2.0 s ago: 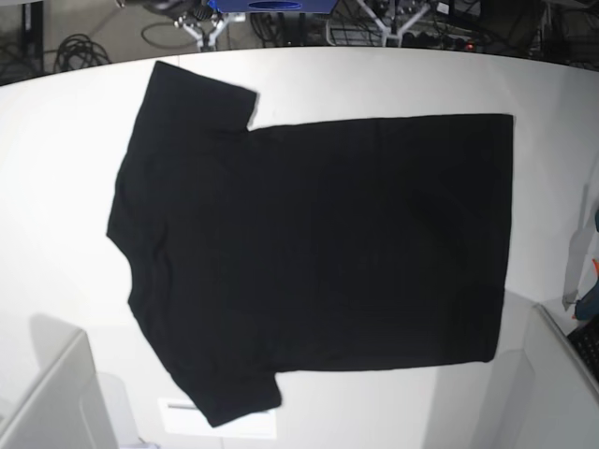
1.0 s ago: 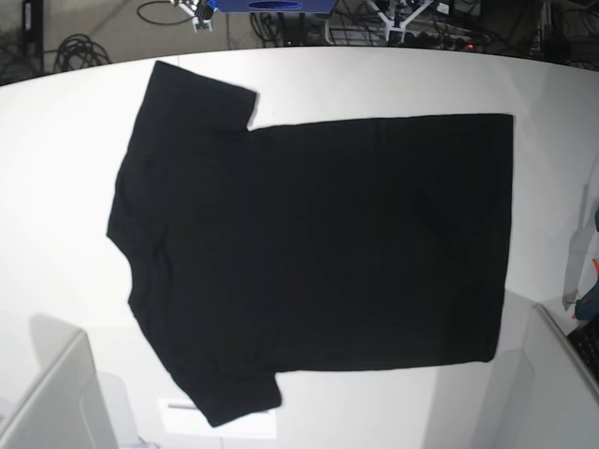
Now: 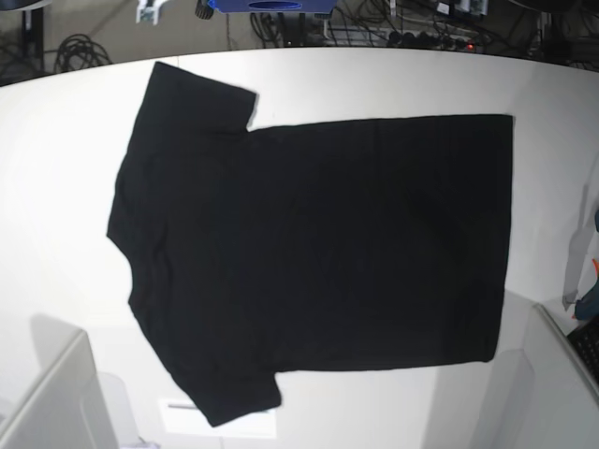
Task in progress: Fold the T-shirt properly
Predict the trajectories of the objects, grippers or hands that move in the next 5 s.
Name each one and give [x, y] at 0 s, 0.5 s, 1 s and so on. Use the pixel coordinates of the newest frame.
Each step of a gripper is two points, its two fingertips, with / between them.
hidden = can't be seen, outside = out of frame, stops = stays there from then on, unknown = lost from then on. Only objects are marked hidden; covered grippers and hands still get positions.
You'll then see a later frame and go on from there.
black T-shirt: [304, 244] [304, 244] [304, 244] [304, 244] [305, 245] [305, 245] [302, 228] [299, 215] [303, 233] [307, 259] [307, 261]
robot's left gripper: [452, 3]/[452, 3] [519, 69]/[519, 69] [538, 75]/[538, 75] [534, 79]/[505, 90] [519, 105]/[497, 120] [504, 125]/[499, 130] [493, 100]/[492, 100] [498, 95]/[497, 95] [518, 155]/[517, 155] [503, 190]/[502, 190] [506, 214]/[506, 214]
robot's right gripper: outside [138, 106]/[136, 105] [142, 128]/[122, 113] [164, 114]/[151, 107] [164, 111]/[164, 111] [164, 110]/[164, 110] [159, 78]/[158, 78] [159, 100]/[158, 100] [126, 191]/[125, 191] [153, 263]/[152, 263] [172, 291]/[172, 290]

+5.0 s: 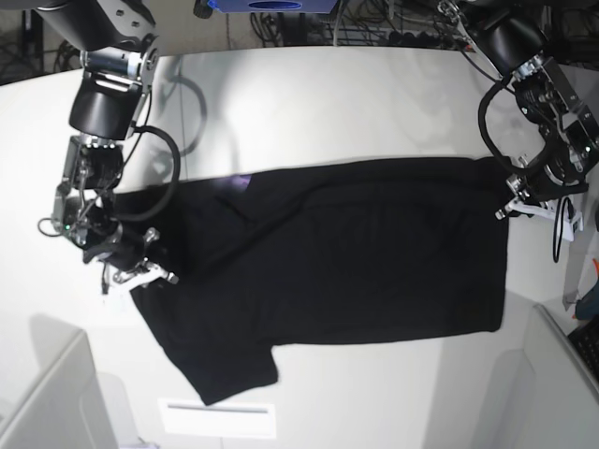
black T-shirt: [307, 261] [307, 261] [307, 261] [307, 261] [307, 261] [307, 261] [307, 261] [303, 252] [313, 188] [313, 175] [314, 172]
robot's left gripper: [506, 214]/[506, 214] [506, 222]/[505, 223] [538, 155]/[516, 182] [501, 168]/[481, 187] [501, 164]/[482, 184] [497, 178]/[480, 199] [497, 183]/[487, 194] [493, 171]/[492, 172] [514, 116]/[512, 117] [515, 103]/[513, 103] [546, 97]/[514, 112]
robot's right gripper: [172, 291]/[172, 290] [172, 296]/[163, 289] [115, 219]/[99, 203] [133, 174]/[129, 166] [137, 188]/[126, 171] [125, 221]/[116, 195] [117, 215]/[110, 197] [108, 190]/[108, 189] [107, 123]/[106, 122] [109, 102]/[109, 101] [113, 120]/[93, 100]

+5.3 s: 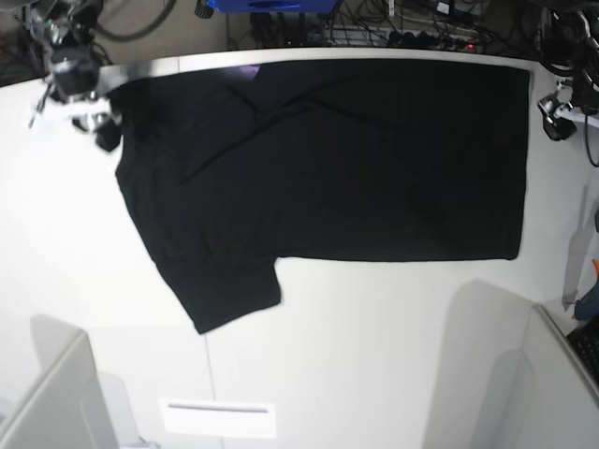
black T-shirt: [314, 172] [314, 172] [314, 172] [314, 172] [314, 172] [314, 172] [314, 171] [314, 170] [314, 164] [318, 139] [319, 125]
robot's left gripper: [584, 118]/[554, 138] [563, 151]/[563, 151] [576, 151]/[555, 168] [571, 190]/[544, 206] [541, 241]/[514, 255] [532, 243]/[506, 257] [518, 251]/[503, 257] [511, 249]/[511, 249] [521, 229]/[520, 229] [525, 185]/[524, 185] [536, 161]/[535, 161]
robot's right gripper: [101, 166]/[81, 149] [157, 295]/[131, 283] [171, 296]/[144, 288] [170, 288]/[170, 288] [172, 289]/[172, 288] [172, 288]/[172, 288] [173, 288]/[172, 288] [157, 299]/[157, 299] [135, 273]/[134, 273] [123, 223]/[122, 223] [123, 163]/[122, 163]

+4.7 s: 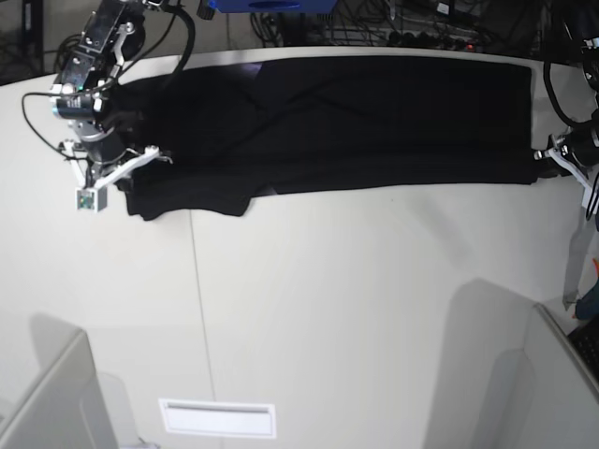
black T-shirt: [319, 129] [319, 122] [320, 121] [319, 120] [320, 120] [322, 121] [324, 121] [326, 138] [323, 181] [319, 187] [319, 187]
robot's left gripper: [538, 174]/[537, 174] [532, 159]/[531, 159] [523, 132]/[522, 132] [523, 118]/[522, 118] [553, 141]/[527, 138] [501, 112]/[501, 112] [504, 110]/[504, 110] [514, 120]/[514, 120] [504, 186]/[504, 186] [544, 198]/[544, 198] [543, 178]/[503, 188]
robot's right gripper: [127, 196]/[127, 196] [120, 165]/[119, 164] [120, 140]/[119, 139] [122, 134]/[121, 134] [113, 133]/[97, 127] [130, 139]/[129, 139] [125, 151]/[125, 150] [157, 161]/[156, 161] [150, 208]/[150, 207] [144, 220]/[144, 220] [152, 203]/[152, 203]

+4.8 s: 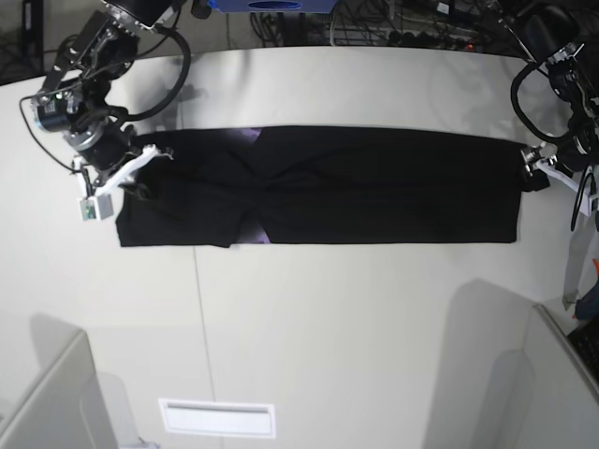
black T-shirt: [319, 187] [320, 188] [322, 188] [320, 186] [289, 186] [287, 186] [287, 186] [287, 186] [287, 186] [287, 186] [262, 189]
robot's left gripper: [556, 178]/[519, 188] [525, 188]/[491, 196] [523, 192]/[520, 192] [466, 205]/[462, 205] [357, 207]/[353, 206] [352, 198]/[348, 197] [356, 200]/[335, 195] [347, 197]/[329, 189] [522, 163]/[522, 163] [467, 177]/[467, 177] [407, 184]/[407, 184]
robot's right gripper: [151, 204]/[151, 204] [152, 202]/[152, 202] [153, 192]/[153, 192] [153, 193]/[153, 193] [152, 191]/[151, 191] [151, 193]/[151, 192] [152, 193]/[152, 193] [142, 202]/[141, 202] [155, 206]/[127, 197] [185, 203]/[159, 196] [152, 201]/[149, 200]

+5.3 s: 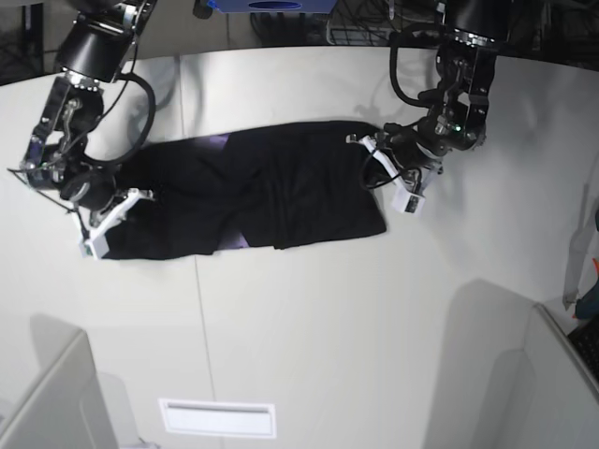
black T-shirt: [246, 191] [287, 190] [310, 188] [315, 188] [317, 188] [317, 187] [324, 186] [326, 186] [326, 186] [326, 186] [315, 179]
robot's left gripper: [361, 179]/[361, 179] [373, 187]/[373, 187] [382, 184]/[382, 184] [383, 183]/[382, 183] [439, 169]/[438, 169] [504, 136]/[503, 136] [549, 124]/[549, 124] [513, 135]/[513, 135] [446, 182]/[408, 176] [392, 184]/[361, 184] [367, 178]/[362, 175]
robot's right gripper: [142, 223]/[139, 222] [244, 218]/[240, 219] [328, 221]/[324, 221] [342, 205]/[338, 206] [342, 202]/[338, 203] [368, 201]/[344, 206] [433, 170]/[412, 184] [337, 220]/[336, 220] [277, 185]/[277, 185] [260, 171]/[259, 171] [192, 174]/[192, 174]

